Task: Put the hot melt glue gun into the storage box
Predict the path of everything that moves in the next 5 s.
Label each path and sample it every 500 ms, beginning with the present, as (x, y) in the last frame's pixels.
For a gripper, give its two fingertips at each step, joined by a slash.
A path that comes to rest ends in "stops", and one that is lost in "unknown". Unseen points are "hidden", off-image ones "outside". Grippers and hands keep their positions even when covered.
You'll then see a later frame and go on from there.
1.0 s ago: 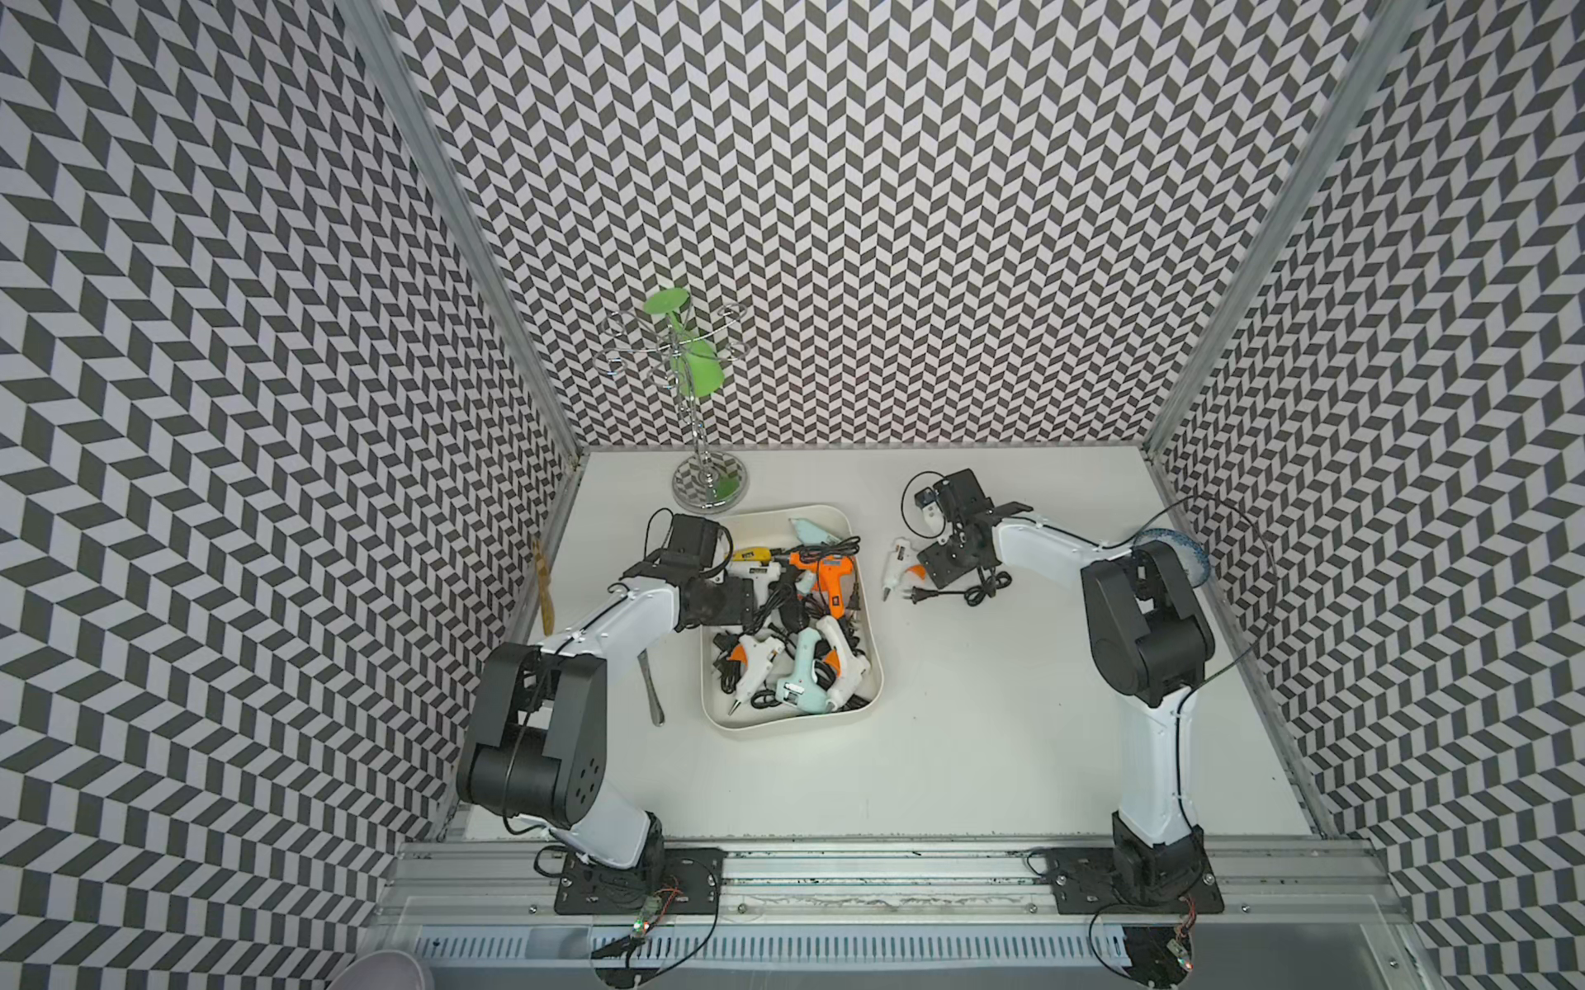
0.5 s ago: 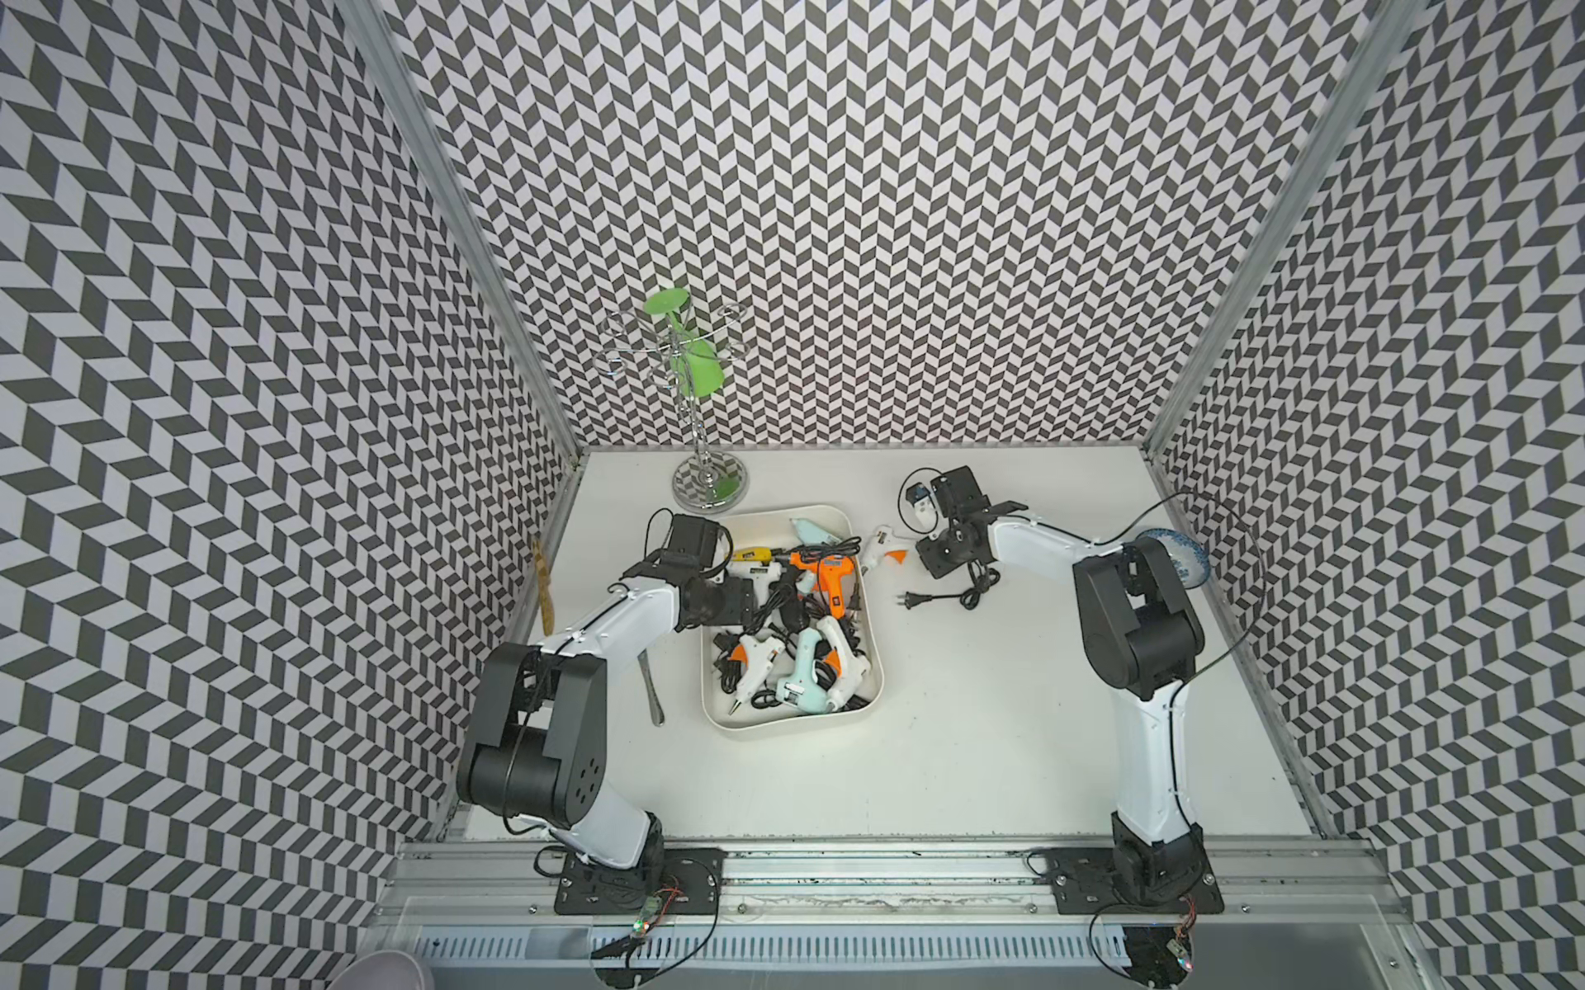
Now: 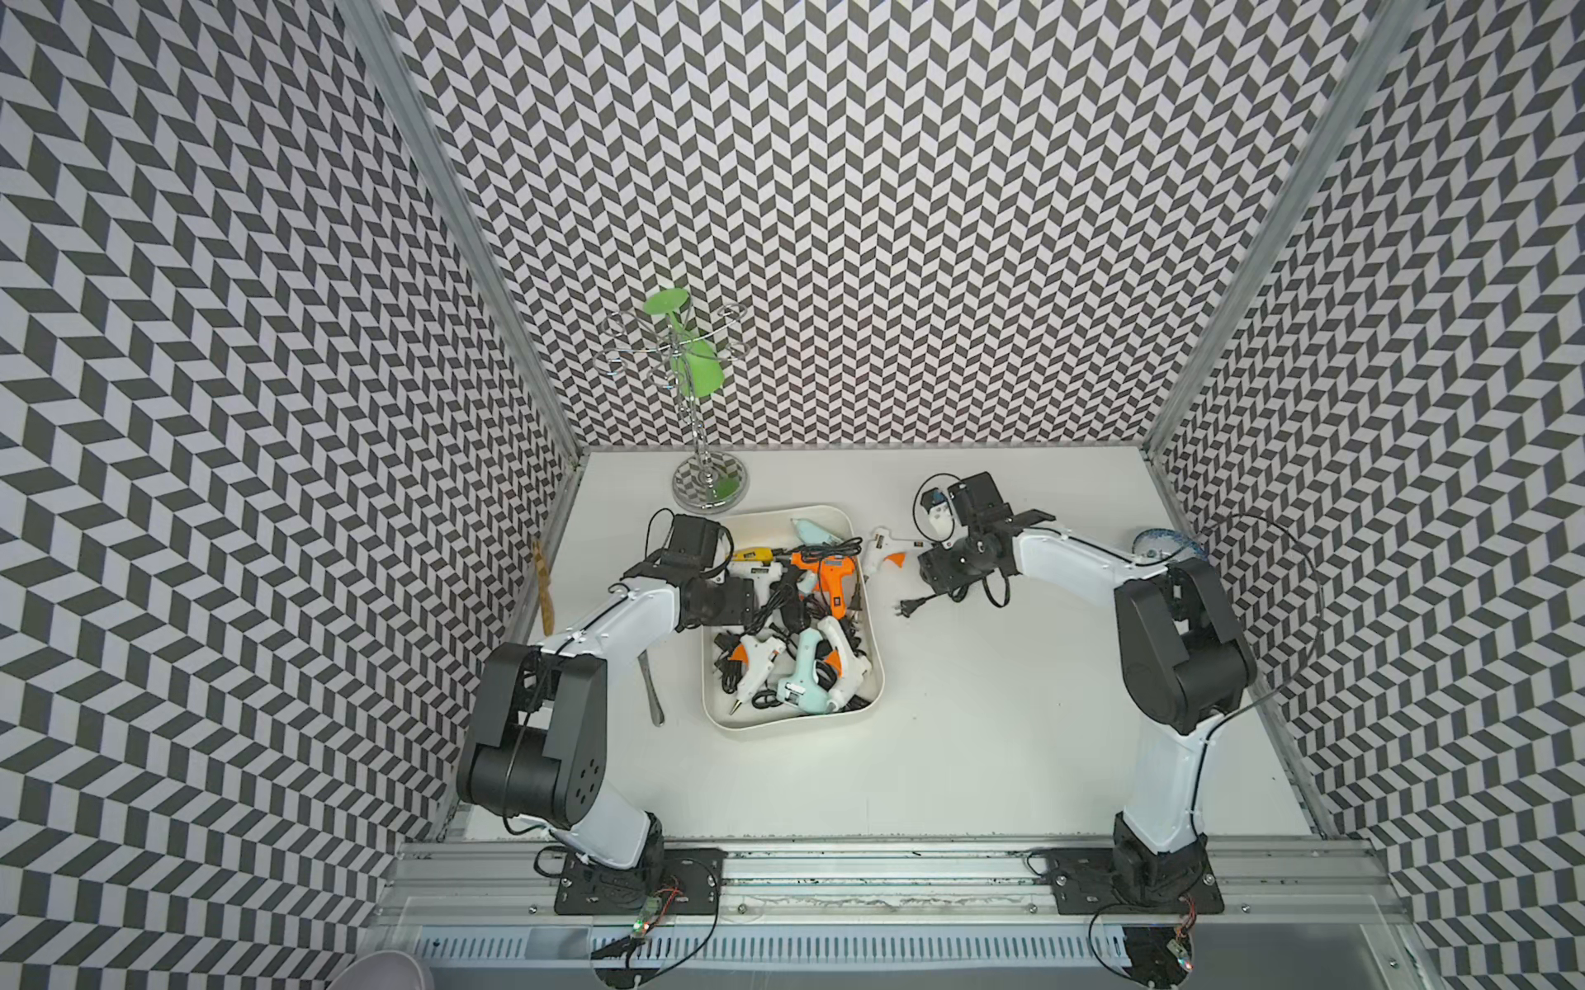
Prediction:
white hot melt glue gun with orange trigger: (889, 552) (886, 554) (886, 556) (897, 576) (910, 593) (916, 595) (920, 596) (921, 586) (928, 535) (908, 486) (852, 461)
cream storage box of glue guns: (790, 616) (790, 616) (791, 616) (792, 616) (792, 616) (792, 616) (792, 616) (792, 616) (800, 615) (821, 613) (850, 610)
robot's left gripper: (708, 608)/(753, 606) (708, 608)/(753, 606) (708, 608)/(754, 606) (710, 608)/(755, 606) (708, 602)/(754, 600) (708, 599)/(754, 597) (708, 599)/(754, 597) (708, 599)/(754, 597) (711, 601)/(754, 596) (748, 595)/(787, 583) (786, 572)/(823, 557)
robot's right gripper: (923, 575)/(957, 558) (894, 544)/(924, 520) (897, 561)/(920, 545) (913, 584)/(937, 571) (928, 599)/(956, 584) (931, 607)/(963, 588) (947, 608)/(978, 586) (949, 600)/(961, 590) (958, 584)/(973, 577) (956, 486)/(973, 480) (887, 460)/(905, 450)

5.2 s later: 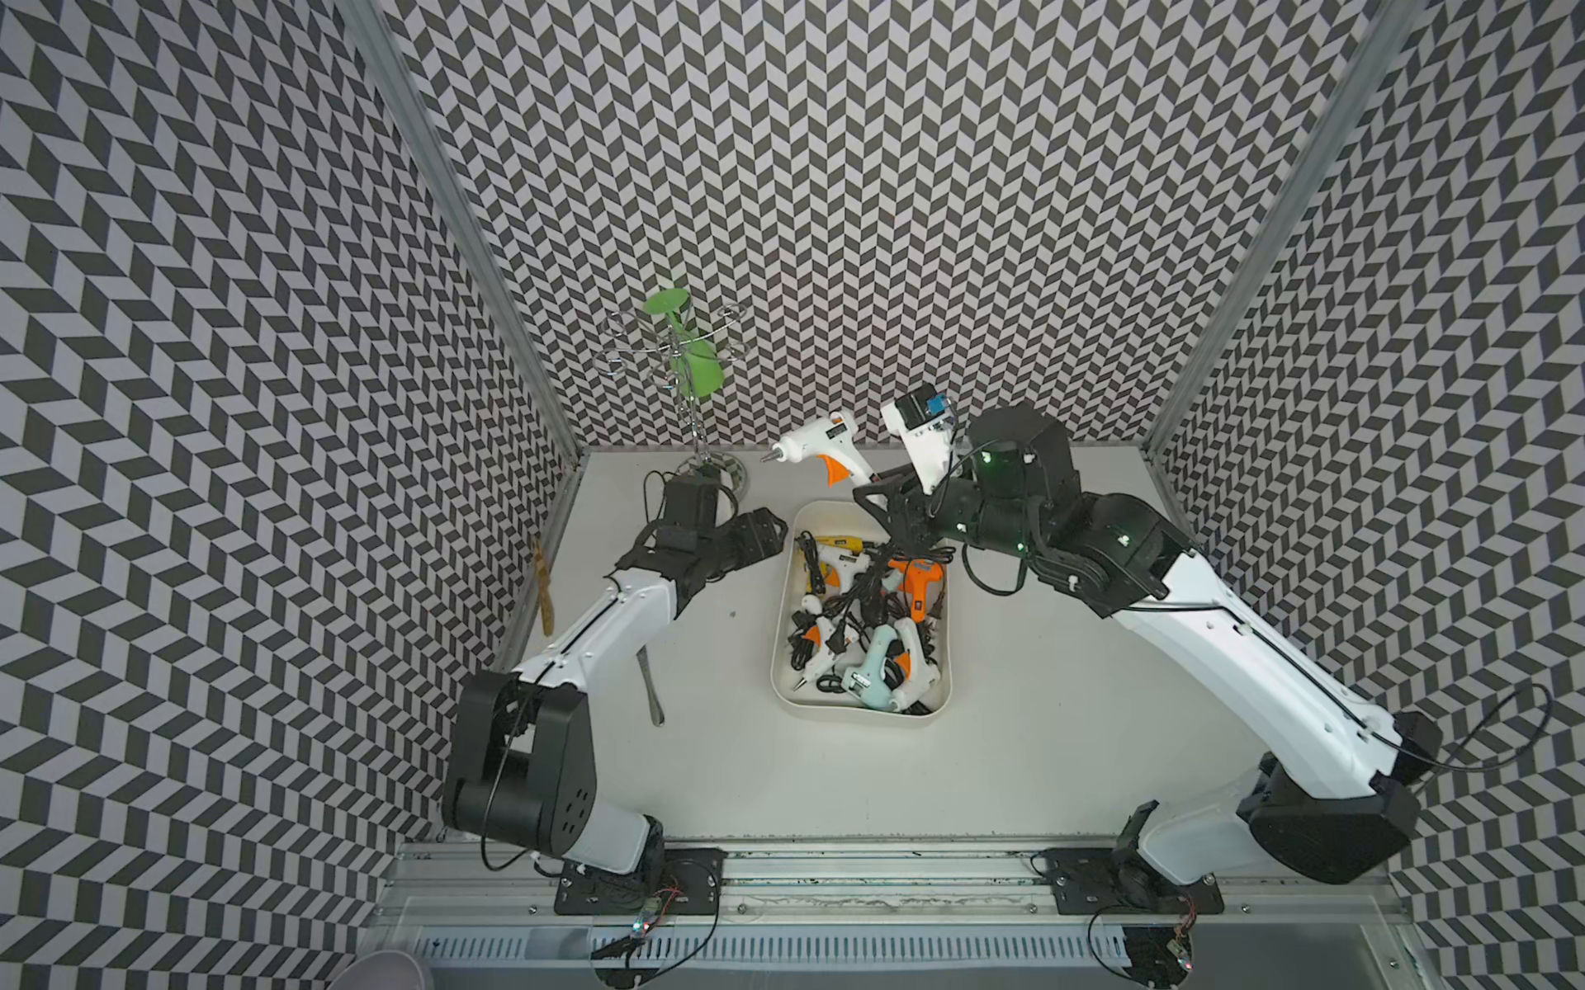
white hot melt glue gun with orange trigger: (830, 450) (810, 522) (810, 577) (812, 639) (820, 643) stops
robot's left gripper: (746, 543)/(785, 527) (629, 549)/(671, 523) (627, 550)/(670, 525) (630, 561)/(674, 536) (635, 566)/(678, 542) (641, 559)/(685, 538) (655, 552)/(700, 534) (659, 550)/(704, 535) (659, 557)/(705, 542) (646, 536)/(701, 525) (638, 573)/(698, 568)
robot's right gripper: (859, 490)/(877, 480) (835, 562)/(850, 553) (834, 610)/(849, 601) (842, 663)/(856, 650) (860, 661)/(873, 647) (852, 673)/(882, 635) (887, 550)/(927, 531) (905, 571)/(914, 569) (893, 580)/(922, 573) (911, 530)/(969, 513) (1073, 563)/(1136, 580)

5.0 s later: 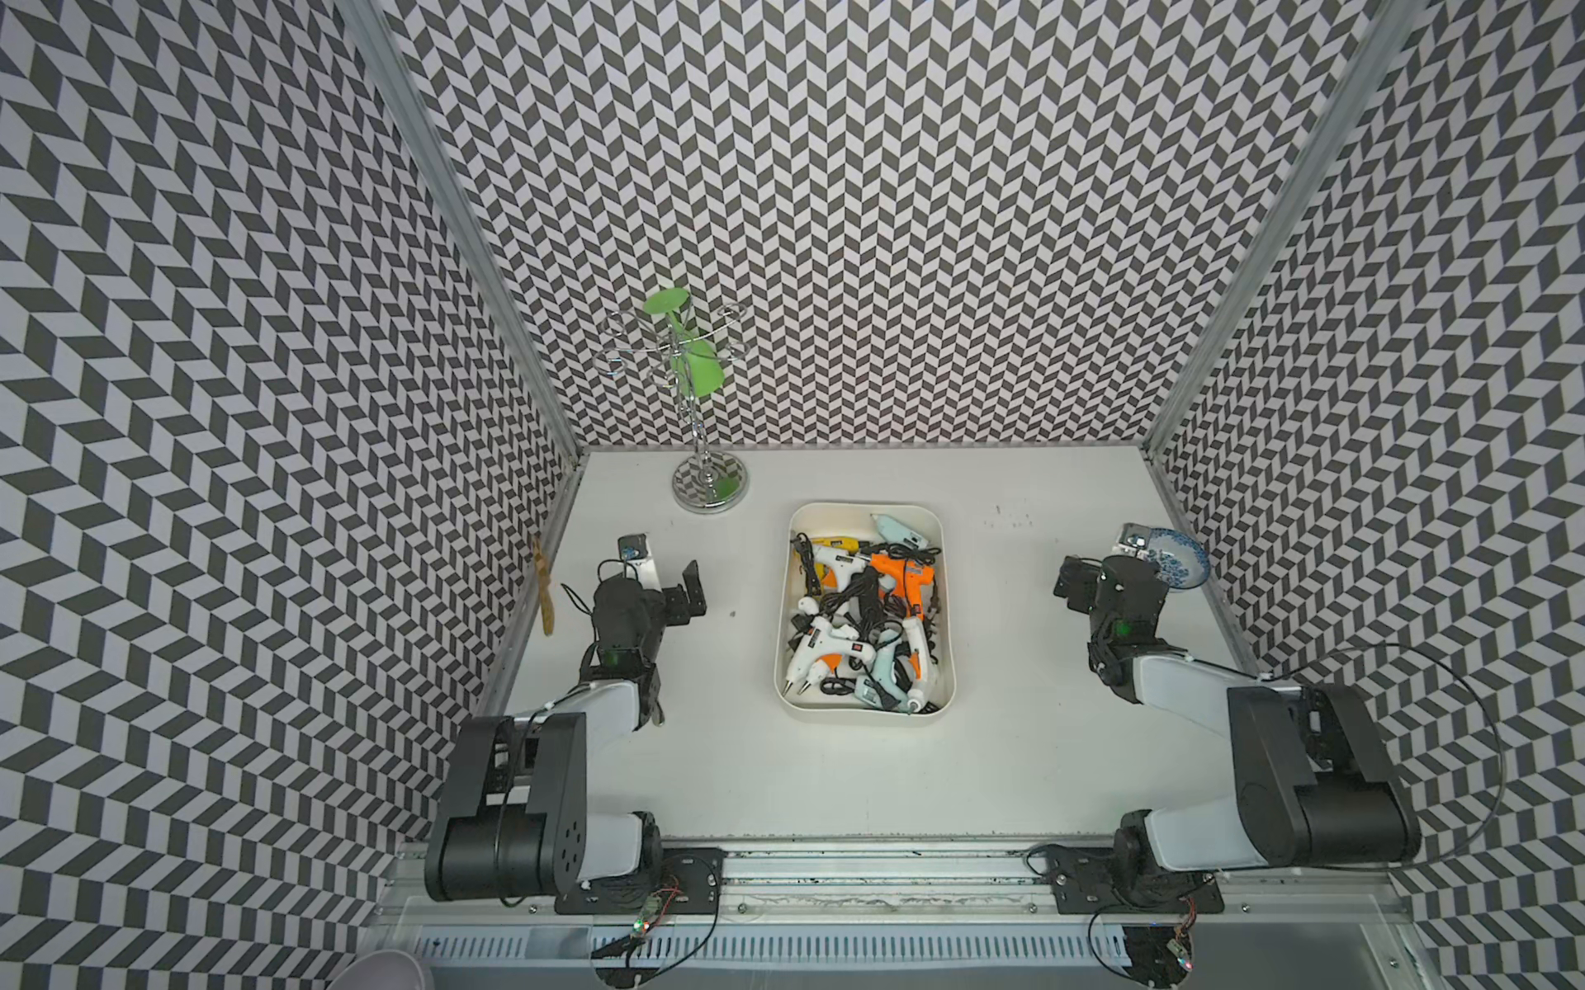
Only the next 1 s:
robot's right gripper: (1073, 559)/(1136, 576) (1041, 567)/(1102, 567) (1039, 562)/(1100, 559)

